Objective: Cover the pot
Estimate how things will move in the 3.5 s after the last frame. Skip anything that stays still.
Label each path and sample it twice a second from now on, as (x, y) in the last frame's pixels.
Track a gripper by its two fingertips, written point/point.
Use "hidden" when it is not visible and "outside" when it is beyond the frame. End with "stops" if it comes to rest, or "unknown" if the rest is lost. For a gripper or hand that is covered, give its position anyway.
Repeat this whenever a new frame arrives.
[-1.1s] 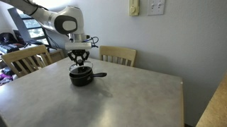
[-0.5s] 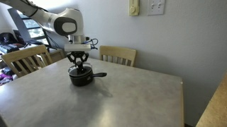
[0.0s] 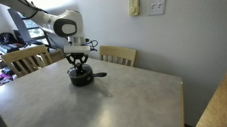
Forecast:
gripper: (81, 68)/(76, 69) (82, 68)/(76, 69) (82, 69)/(76, 69) (84, 67)/(73, 68) (85, 64)/(72, 65) (85, 59)/(71, 60) (84, 57)/(71, 58) (84, 57)/(70, 58)

